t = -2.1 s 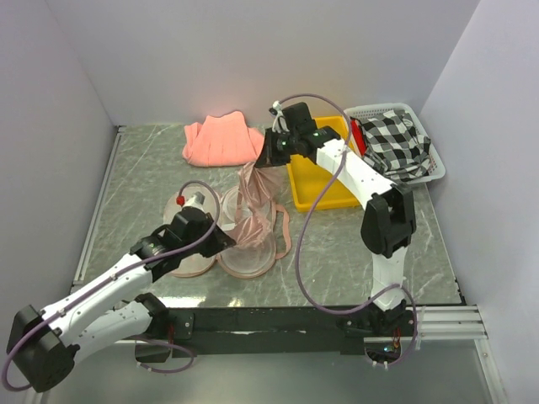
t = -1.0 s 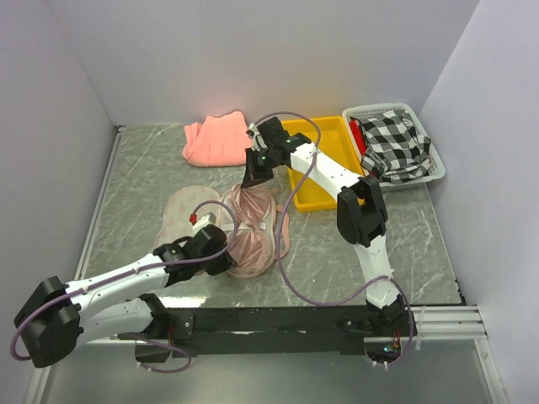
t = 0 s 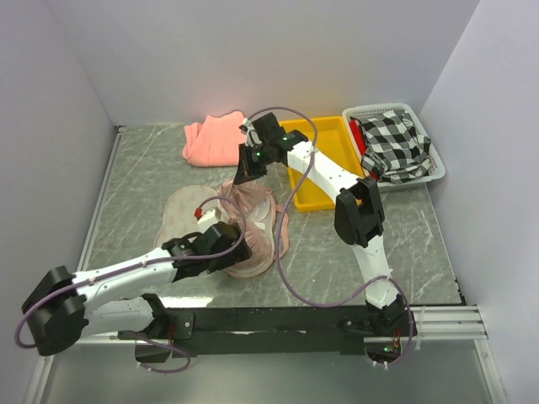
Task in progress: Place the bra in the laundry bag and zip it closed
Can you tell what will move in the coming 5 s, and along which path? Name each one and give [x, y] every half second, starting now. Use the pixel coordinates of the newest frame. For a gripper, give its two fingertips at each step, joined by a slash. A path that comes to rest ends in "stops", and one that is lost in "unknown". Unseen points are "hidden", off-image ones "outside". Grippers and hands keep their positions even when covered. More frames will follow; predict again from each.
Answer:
left gripper: [243, 232]/[251, 257] [224, 216]/[245, 244] [205, 196]/[226, 222] [203, 197]/[225, 225] [205, 207]/[226, 236] [213, 219]/[231, 247] [218, 219]/[235, 247] [221, 221]/[237, 248] [227, 231]/[236, 250] [233, 243]/[235, 252] [234, 248]/[234, 253]
right gripper: [234, 183]/[237, 183] [235, 185]/[238, 185] [236, 187]/[242, 187] [246, 174]/[261, 174] [264, 198]/[283, 197] [259, 241]/[276, 241] [254, 243]/[270, 243] [256, 248]/[270, 247] [259, 248]/[268, 248] [262, 249]/[267, 249] [262, 252]/[266, 251]

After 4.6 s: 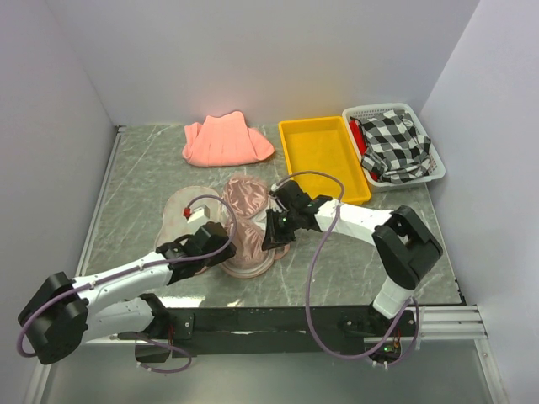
left gripper: [234, 246]/[235, 252] [233, 248]/[233, 253] [233, 250]/[233, 254] [223, 220]/[235, 243] [213, 181]/[230, 209] [221, 161]/[237, 186] [229, 159]/[244, 183] [231, 160]/[246, 185] [230, 163]/[245, 186] [232, 170]/[243, 188] [234, 180]/[239, 187]
right gripper: [263, 249]/[267, 249] [262, 252]/[266, 252] [263, 254]/[267, 253] [265, 236]/[280, 235] [261, 197]/[280, 197] [262, 177]/[280, 178] [261, 180]/[278, 181] [257, 187]/[274, 187] [257, 189]/[273, 189] [258, 189]/[270, 188] [259, 187]/[263, 186]

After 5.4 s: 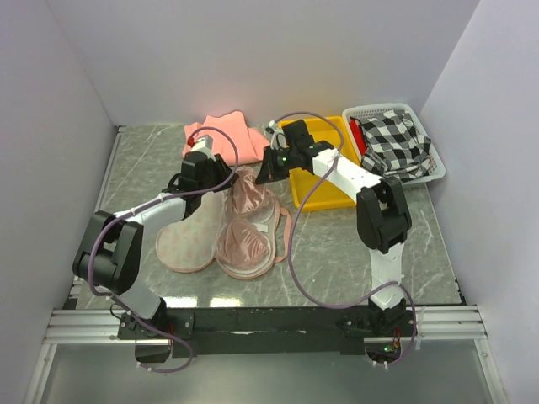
left gripper: [235, 173]/[237, 178] [234, 180]/[235, 185] [234, 182]/[236, 187] [225, 178]/[233, 191] [202, 169]/[217, 189] [180, 171]/[201, 197] [170, 187]/[189, 210] [165, 198]/[181, 216] [163, 206]/[177, 220] [164, 211]/[178, 225] [165, 219]/[176, 230]
right gripper: [256, 183]/[259, 183] [247, 190]/[251, 190] [254, 196]/[258, 196] [259, 196]/[273, 194] [269, 193]/[286, 193] [276, 203]/[293, 203] [274, 221]/[292, 222] [274, 221]/[293, 222] [277, 224]/[297, 225] stops

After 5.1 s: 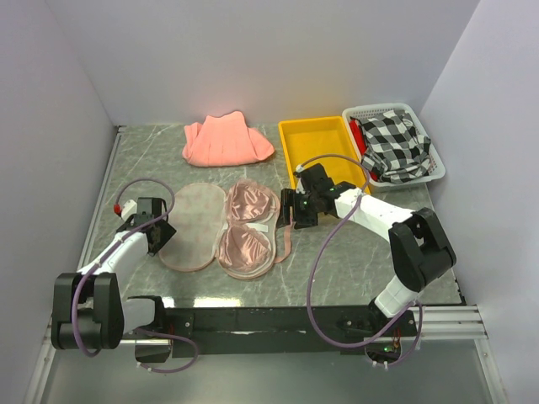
floral mesh laundry bag: [221, 229] [221, 229] [221, 229] [221, 229] [223, 228] [230, 227] [239, 225] [246, 226] [251, 228] stops
left gripper: [165, 221]/[176, 231] [167, 230]/[174, 236] [169, 233]/[171, 236] [168, 232]/[168, 236] [171, 224]/[172, 227] [193, 219]/[194, 221] [224, 213]/[225, 215] [258, 227]/[259, 229] [272, 235]/[272, 238] [271, 237]/[274, 243] [254, 217]/[262, 233]

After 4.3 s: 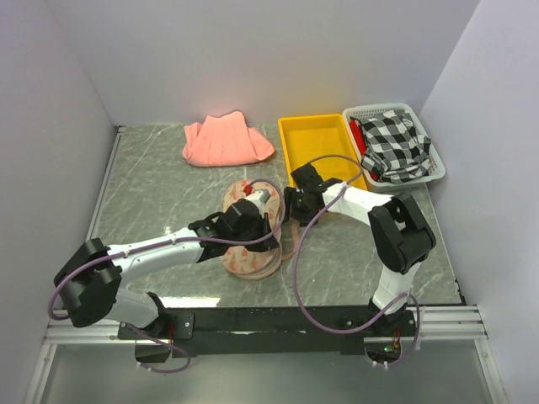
floral mesh laundry bag: [252, 229] [252, 229] [251, 230] [251, 230] [251, 230] [252, 230] [253, 230] [255, 233] [257, 239] stops
left gripper: [277, 244]/[278, 247] [260, 224]/[266, 236] [243, 204]/[255, 226] [228, 189]/[243, 219] [221, 195]/[235, 224] [222, 201]/[236, 231] [226, 204]/[240, 232] [227, 211]/[243, 239] [226, 219]/[245, 246] [219, 190]/[237, 218] [208, 149]/[224, 176]
right gripper: [282, 222]/[301, 226] [279, 218]/[297, 221] [276, 214]/[294, 217] [269, 215]/[287, 217] [253, 235]/[269, 235] [263, 242]/[279, 242] [265, 242]/[281, 242] [265, 239]/[282, 238] [266, 227]/[283, 226] [280, 213]/[299, 216] [292, 250]/[312, 257]

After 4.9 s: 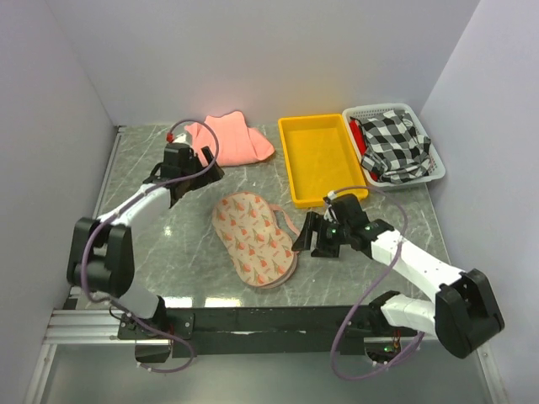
floral mesh laundry bag: [255, 239] [255, 239] [254, 240] [253, 242] [252, 242] [246, 231] [242, 217] [240, 211] stops
left gripper: [207, 147]/[223, 175] [213, 157]/[229, 184] [219, 168]/[235, 194] [217, 168]/[234, 193] [211, 164]/[230, 188] [202, 162]/[224, 184] [195, 168]/[219, 189] [189, 169]/[212, 191] [192, 170]/[211, 195] [187, 169]/[206, 193] [187, 171]/[207, 195]
right gripper: [293, 249]/[312, 256] [288, 254]/[307, 262] [284, 259]/[302, 268] [282, 261]/[301, 270] [283, 262]/[298, 267] [282, 247]/[290, 247] [279, 215]/[285, 215] [274, 200]/[285, 197] [270, 200]/[289, 198] [266, 231]/[286, 228] [256, 254]/[274, 250]

